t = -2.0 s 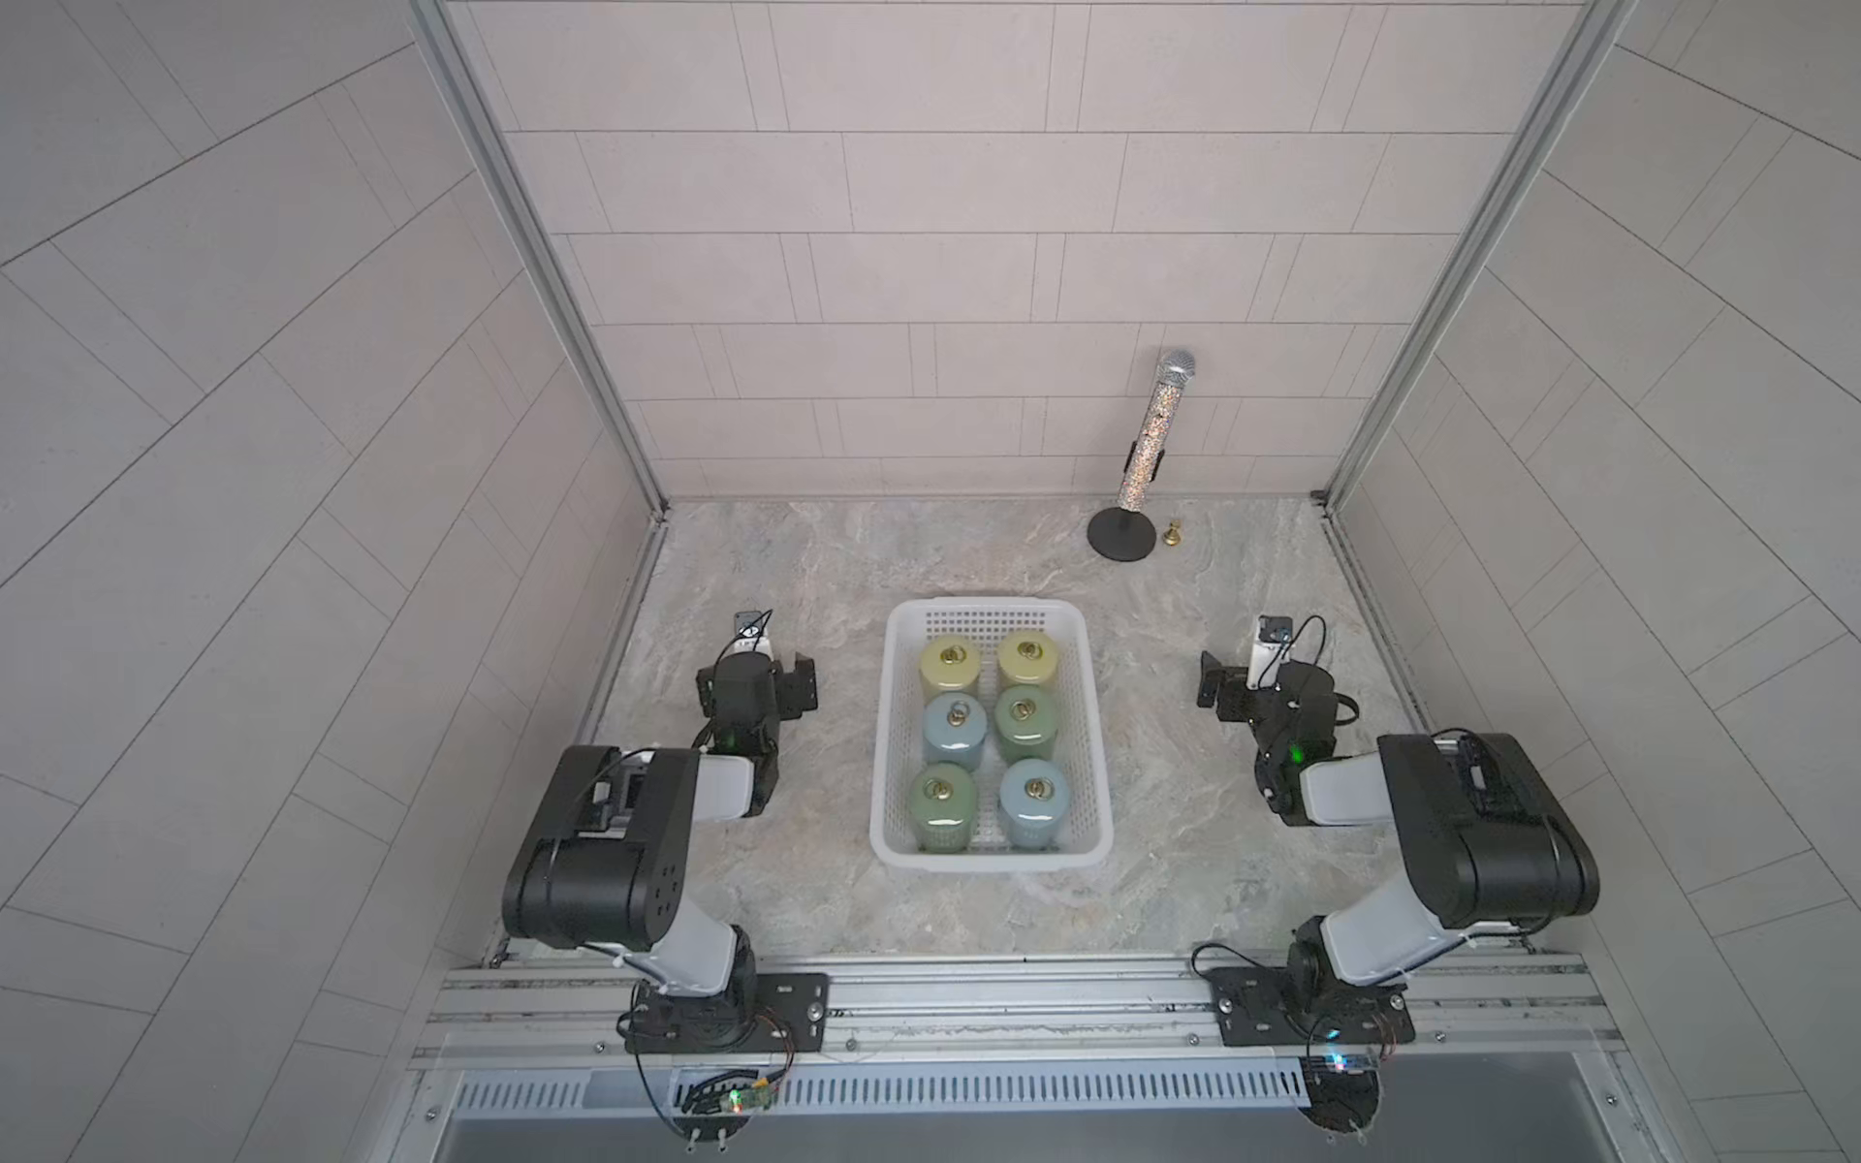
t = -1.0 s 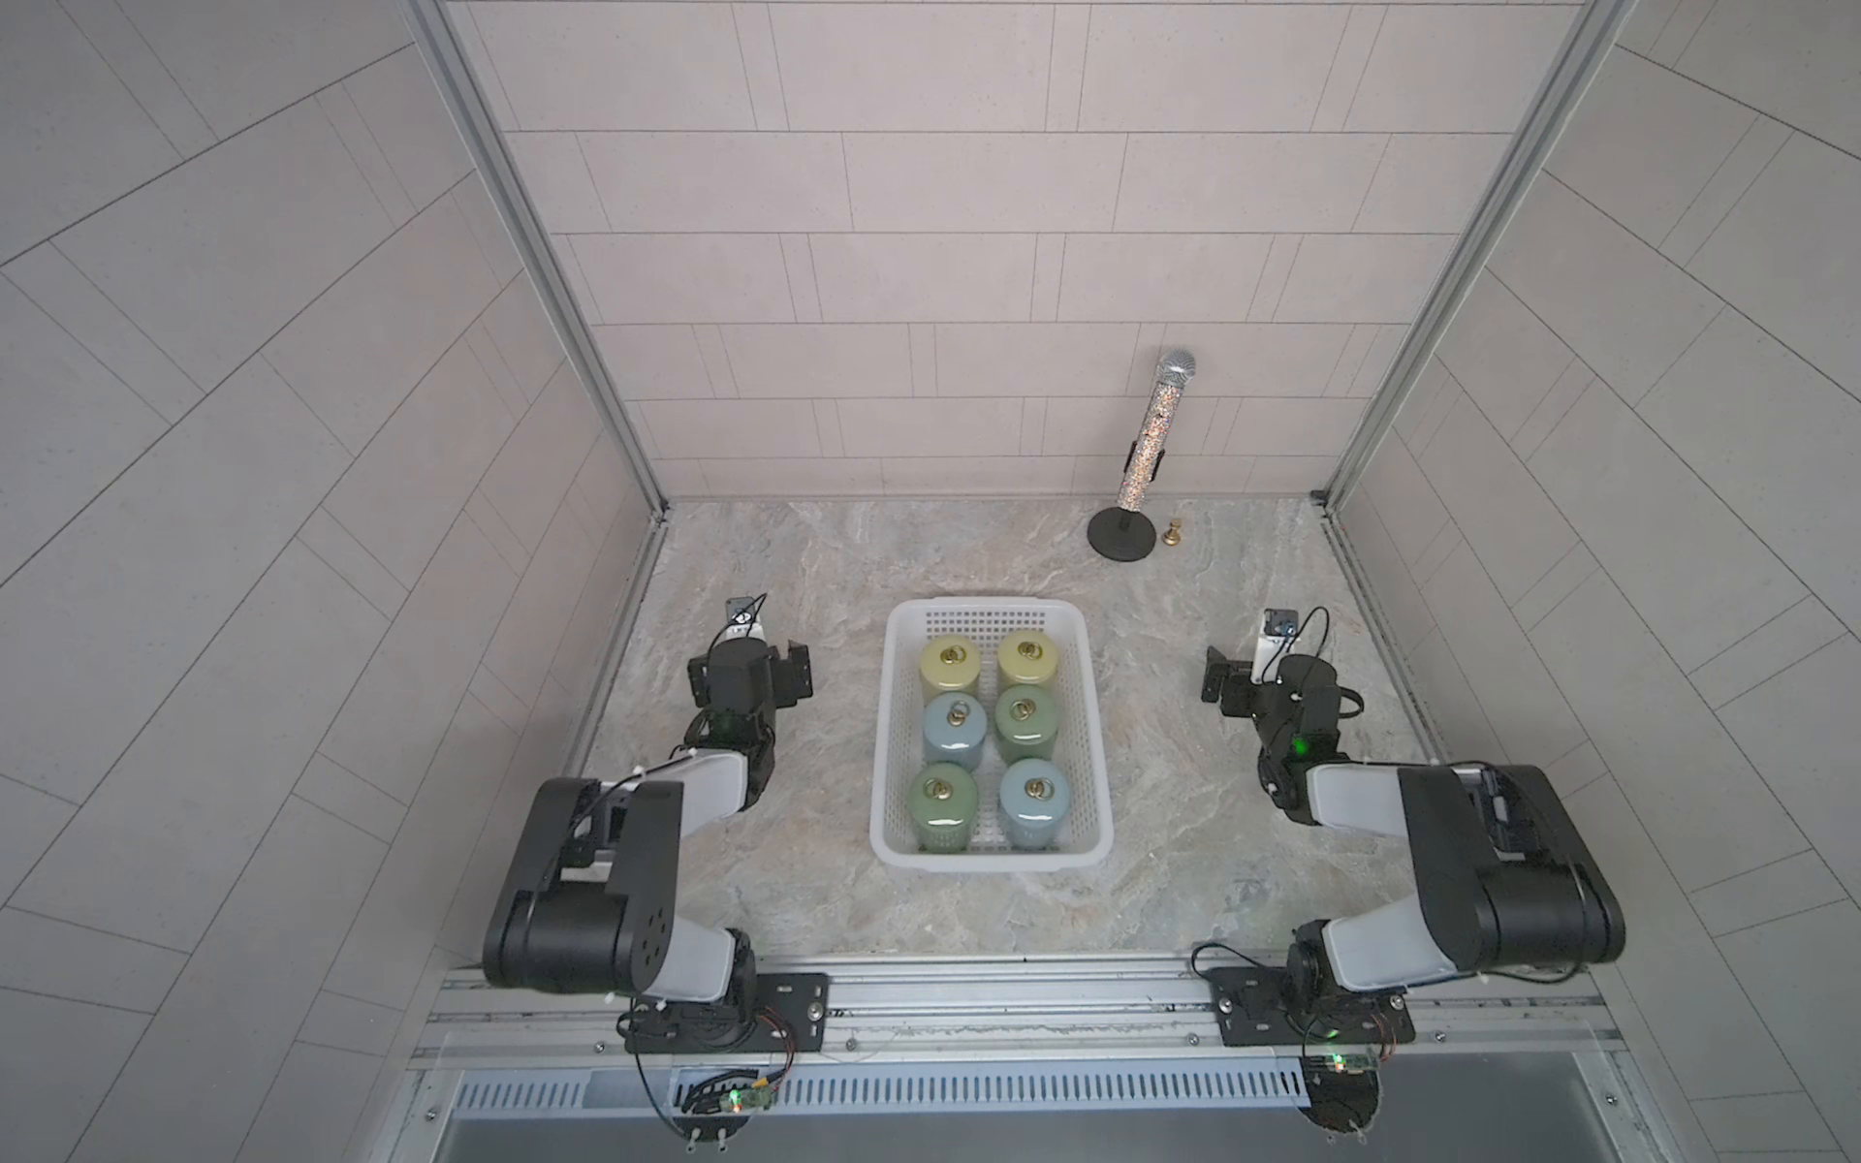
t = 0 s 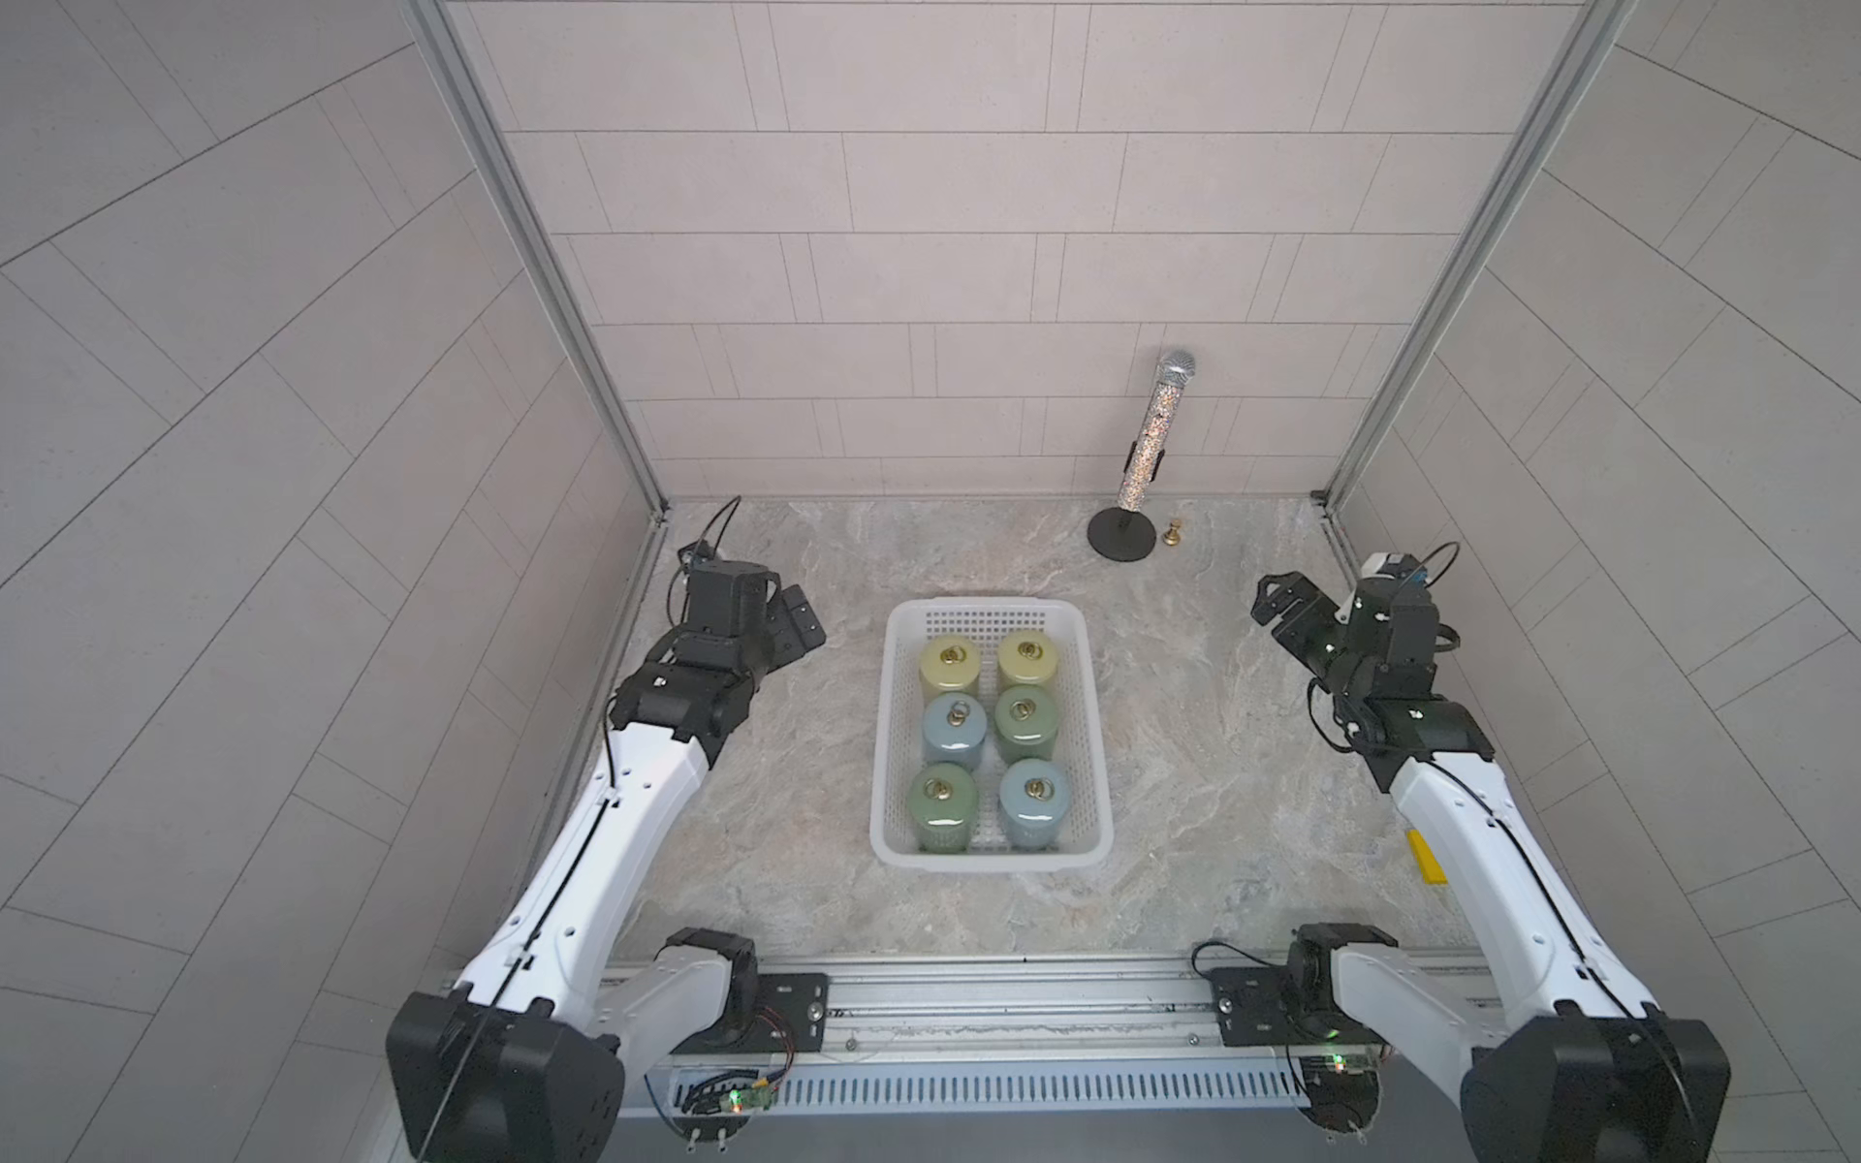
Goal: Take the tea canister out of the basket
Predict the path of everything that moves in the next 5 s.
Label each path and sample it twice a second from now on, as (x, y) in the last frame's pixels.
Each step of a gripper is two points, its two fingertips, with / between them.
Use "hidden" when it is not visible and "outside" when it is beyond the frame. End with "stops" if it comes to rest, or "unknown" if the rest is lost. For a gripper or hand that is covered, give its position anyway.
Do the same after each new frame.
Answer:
left gripper: (820, 643)/(800, 593) (875, 669)/(864, 618) (904, 700)/(901, 647) (920, 742)/(924, 686) (935, 788)/(946, 730) (951, 821)/(967, 765) (966, 838)/(985, 783) (976, 845)/(996, 792) (980, 846)/(999, 797) (982, 846)/(999, 800) (966, 840)/(985, 794)
right gripper: (1253, 616)/(1268, 579) (1187, 649)/(1190, 609) (1107, 696)/(1104, 658) (1050, 723)/(1046, 687) (1039, 735)/(1030, 700) (1055, 770)/(1046, 748) (1066, 787)/(1057, 769) stops

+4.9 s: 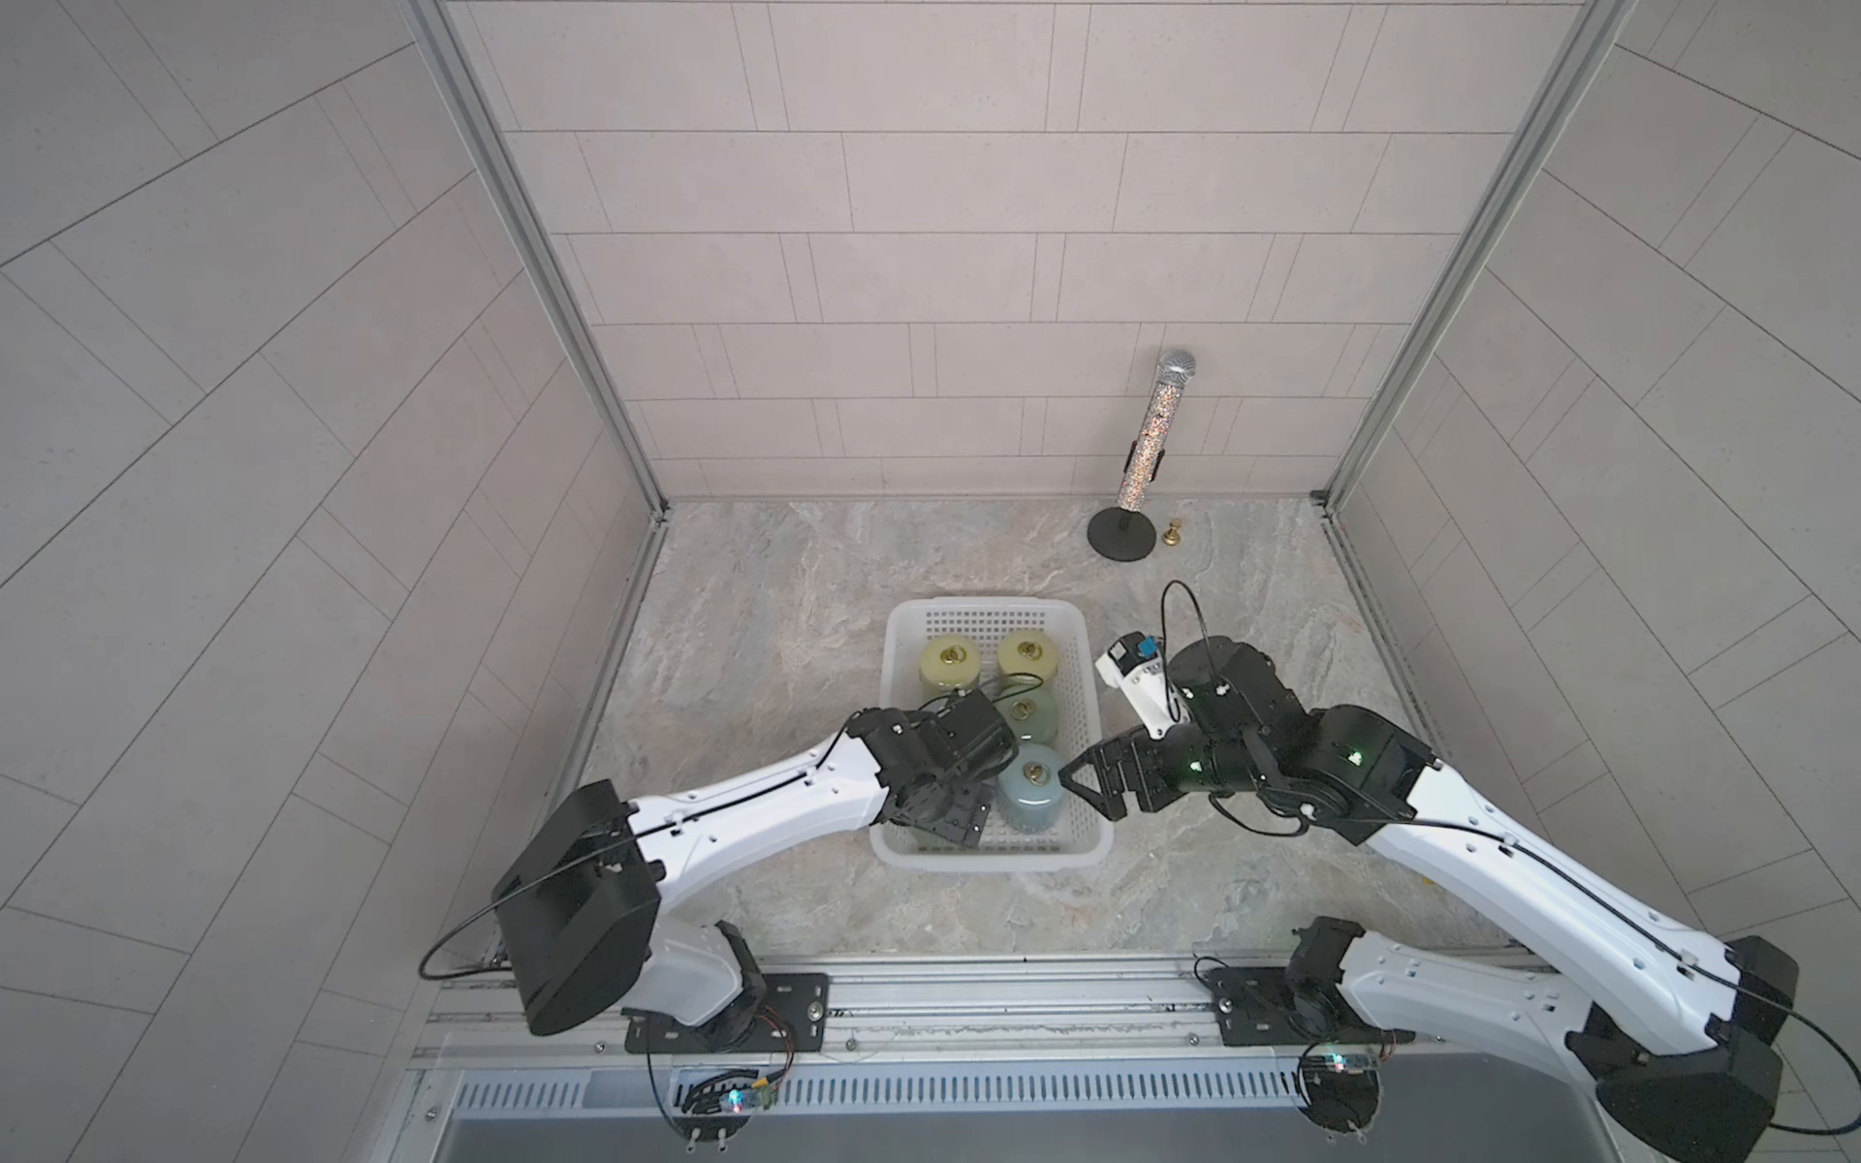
green tea canister: (939, 811) hidden (846, 675) (836, 651) (844, 623) (849, 608) stops
left gripper: (968, 846)/(989, 800) (956, 814)/(970, 767) (907, 727)/(911, 674) (876, 661)/(876, 611) (880, 623)/(878, 582) (887, 607)/(884, 569) (892, 590)/(889, 552) (890, 562)/(887, 522) (892, 609)/(884, 558) (904, 699)/(895, 667) (912, 763)/(903, 744)
right gripper: (1067, 788)/(1058, 770) (1055, 779)/(1046, 761) (1043, 773)/(1036, 755) (1024, 764)/(1015, 746) (1013, 758)/(1004, 740) (1006, 753)/(1000, 736) (1006, 753)/(998, 736) (1011, 748)/(1002, 728) (1025, 750)/(1016, 727) (1027, 786)/(1012, 741) (1019, 818)/(1000, 761)

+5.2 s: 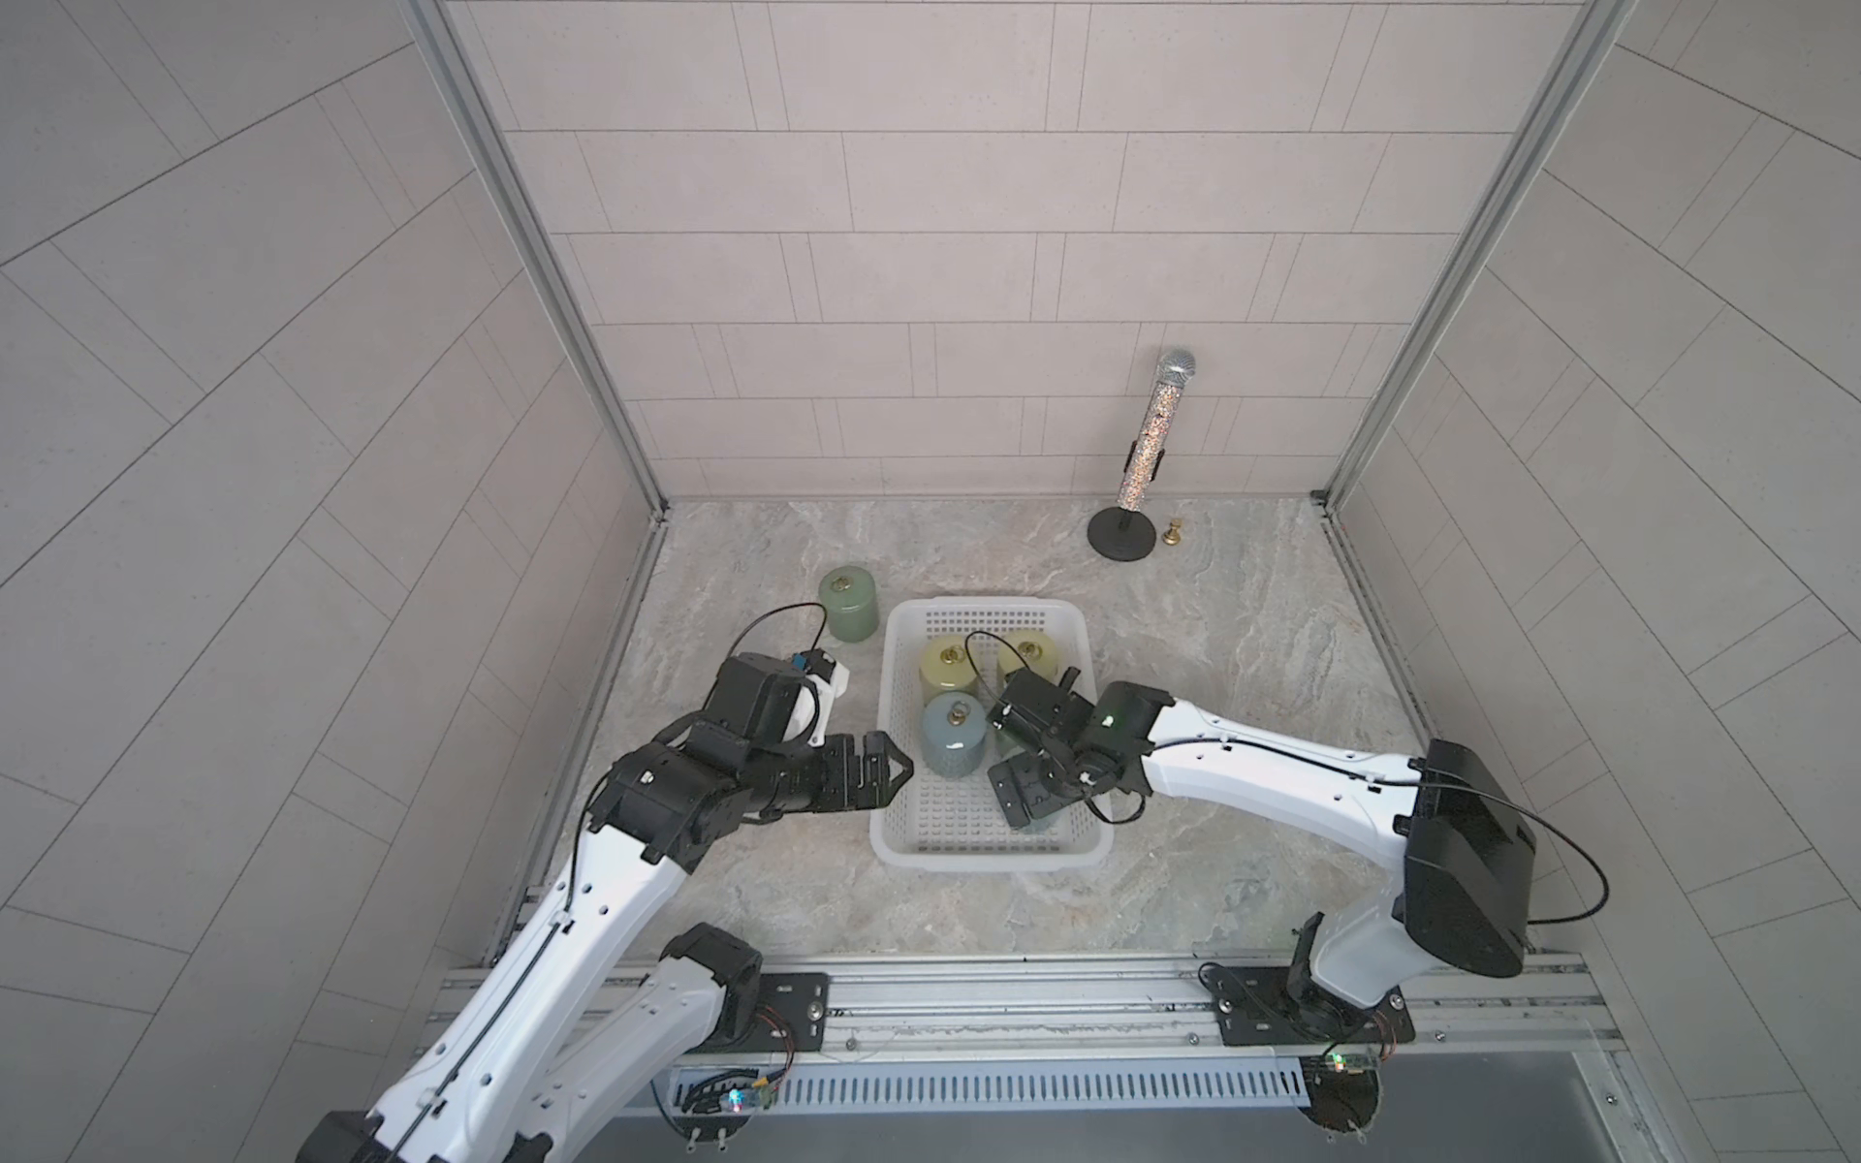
blue tea canister: (1029, 791) (1029, 791) (1024, 794) (1024, 794) (1031, 794) hidden hidden (1169, 674) (1140, 644) (1123, 627) (1117, 612)
left gripper: (913, 773)/(904, 756) (913, 794)/(907, 777) (913, 797)/(904, 779) (913, 796)/(904, 779) (913, 791)/(904, 774) (919, 766)/(913, 749) (940, 737)/(932, 717) (963, 726)/(963, 695) stops
right gripper: (1012, 826)/(992, 770) (994, 829)/(973, 777) (986, 832)/(966, 779) (987, 832)/(969, 779) (1001, 832)/(984, 779) (1033, 802)/(1016, 746) (1104, 752)/(1091, 694) (1135, 685)/(1132, 632) (1108, 647)/(1106, 601) (1091, 630)/(1092, 587) (1083, 613)/(1085, 573)

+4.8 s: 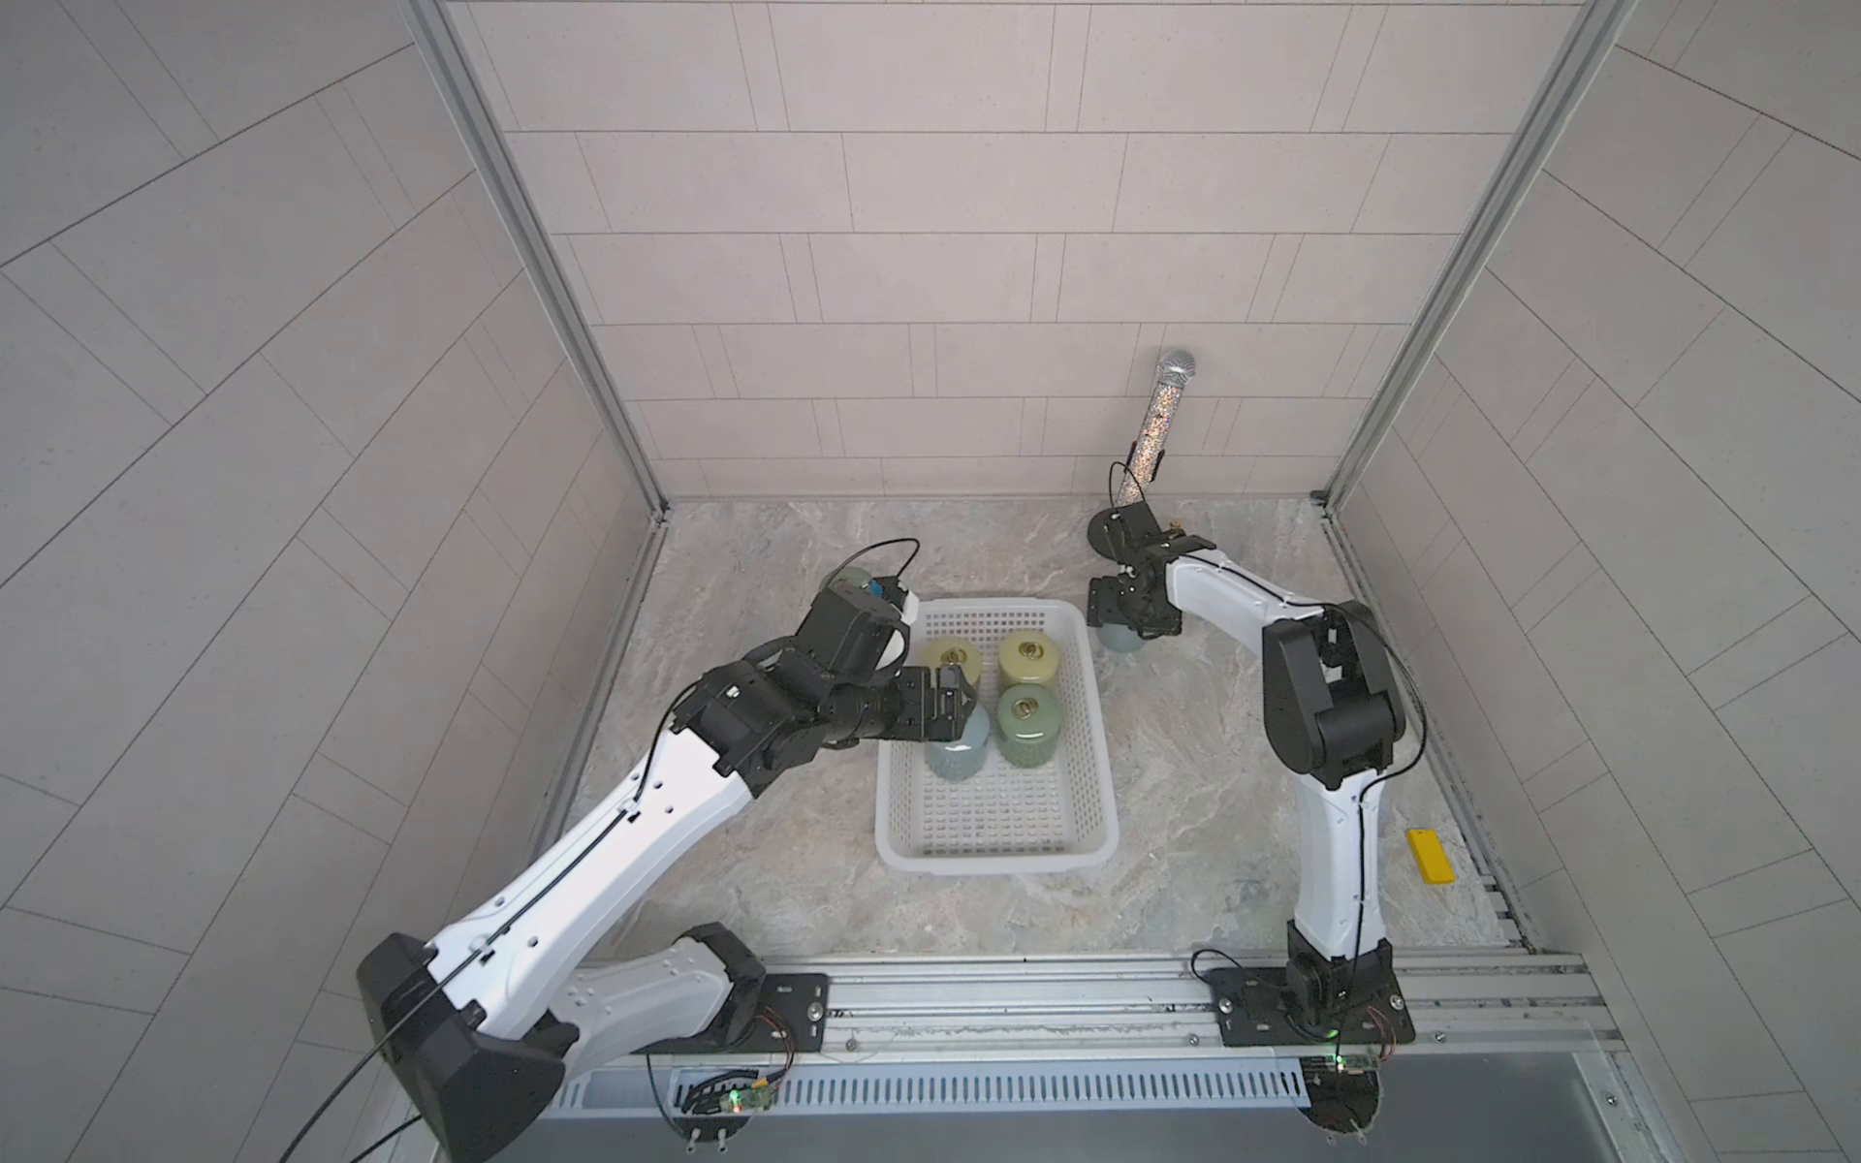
left gripper: (971, 715)/(971, 686) (965, 718)/(965, 686) (946, 725)/(946, 676) (940, 741)/(944, 684) (958, 754)/(968, 698) (974, 773)/(988, 720) (989, 776)/(1003, 727) (997, 782)/(1012, 730) (1000, 785)/(1015, 736) (989, 788)/(1003, 739) (960, 779)/(974, 724)
right gripper: (1088, 622)/(1090, 581) (1079, 602)/(1079, 564) (1096, 587)/(1098, 547) (1113, 631)/(1111, 590) (1077, 726)/(1069, 702) (1077, 759)/(1070, 740) (1082, 765)/(1076, 747) (1082, 765)/(1076, 747) (1082, 765)/(1076, 747) (1079, 768)/(1073, 750) (1058, 779)/(1053, 762)

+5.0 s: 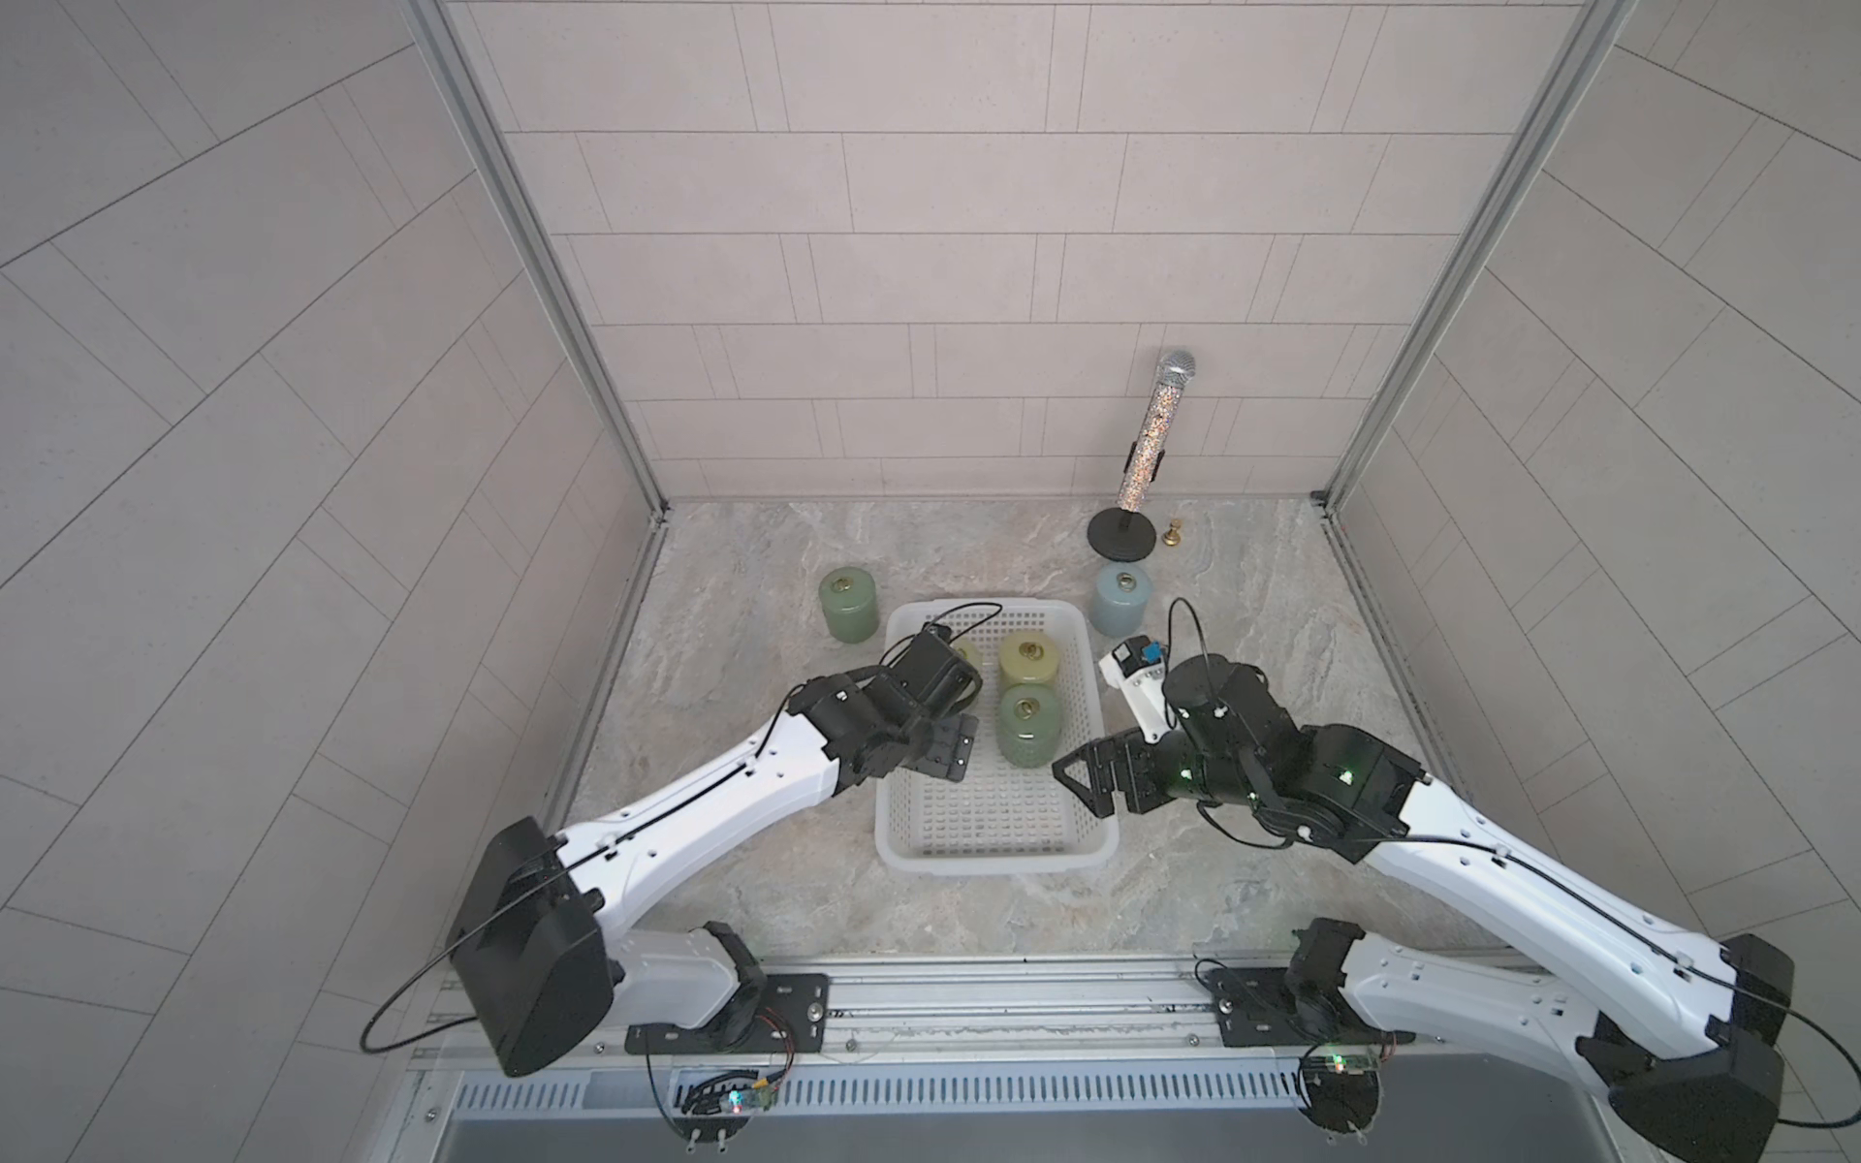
left gripper: (960, 779)/(974, 724) (893, 736)/(896, 677) (866, 721)/(858, 672) (869, 718)/(864, 675) (878, 712)/(872, 672) (878, 703)/(870, 657) (870, 686)/(859, 644) (864, 689)/(858, 648) (901, 743)/(893, 719) (916, 770)/(909, 752) (916, 773)/(910, 756)
right gripper: (1058, 779)/(1053, 762) (1015, 779)/(1006, 762) (977, 773)/(971, 756) (977, 773)/(971, 756) (983, 773)/(977, 756) (985, 773)/(980, 756) (996, 767)/(988, 749) (1012, 759)/(1003, 739) (1012, 773)/(997, 730) (998, 774)/(984, 722) (983, 769)/(972, 718)

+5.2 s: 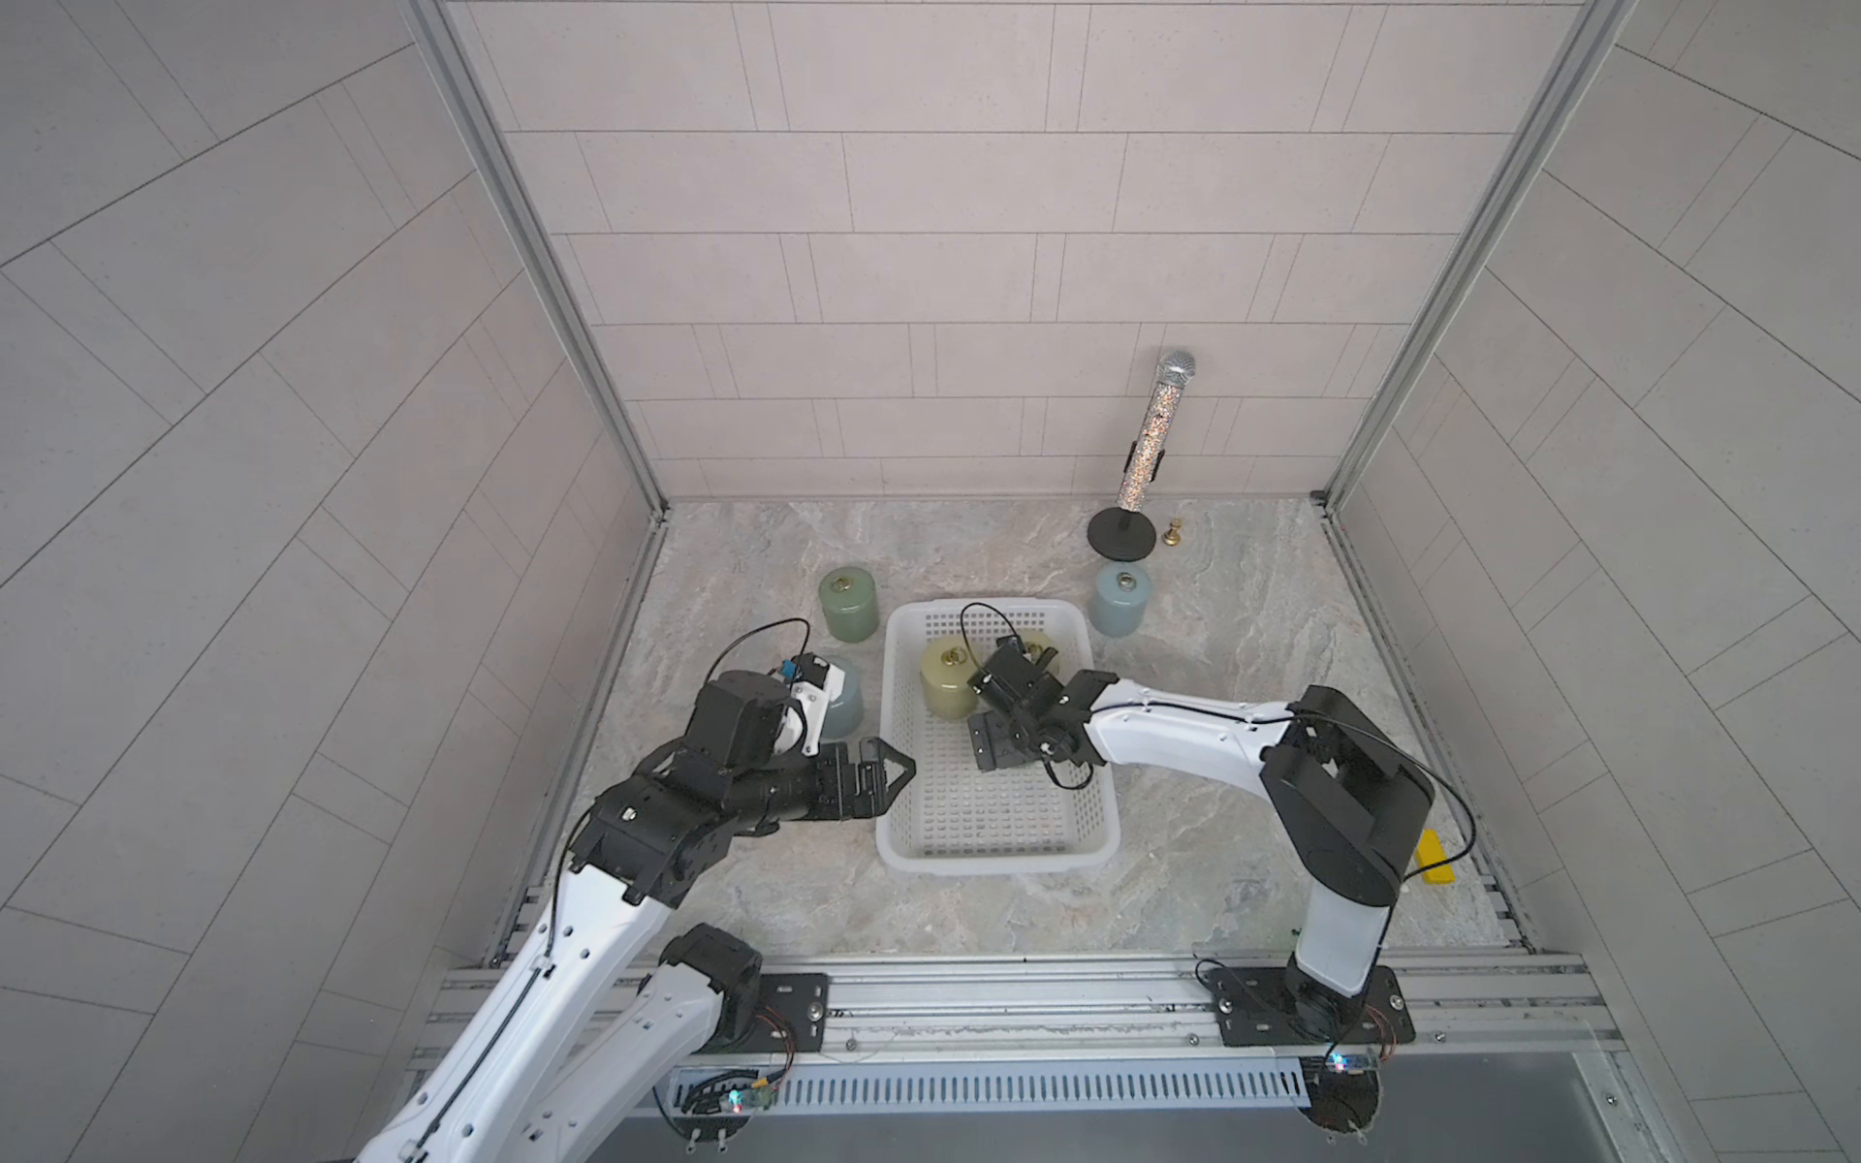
left gripper: (916, 773)/(910, 756) (918, 771)/(912, 753) (922, 765)/(916, 747) (960, 759)/(954, 742) (975, 755)/(969, 737) (972, 752)/(967, 733) (966, 751)/(962, 730) (958, 748)/(955, 725) (962, 739)/(961, 706) (968, 728)/(969, 683) (974, 721)/(977, 672)
right gripper: (980, 768)/(968, 718) (995, 763)/(983, 713) (1018, 753)/(1006, 701) (1088, 718)/(1081, 664) (1119, 696)/(1118, 647) (1108, 690)/(1110, 645) (1104, 679)/(1107, 635) (1107, 668)/(1110, 622) (1096, 690)/(1095, 653) (1082, 720)/(1076, 696) (1073, 739)/(1064, 721)

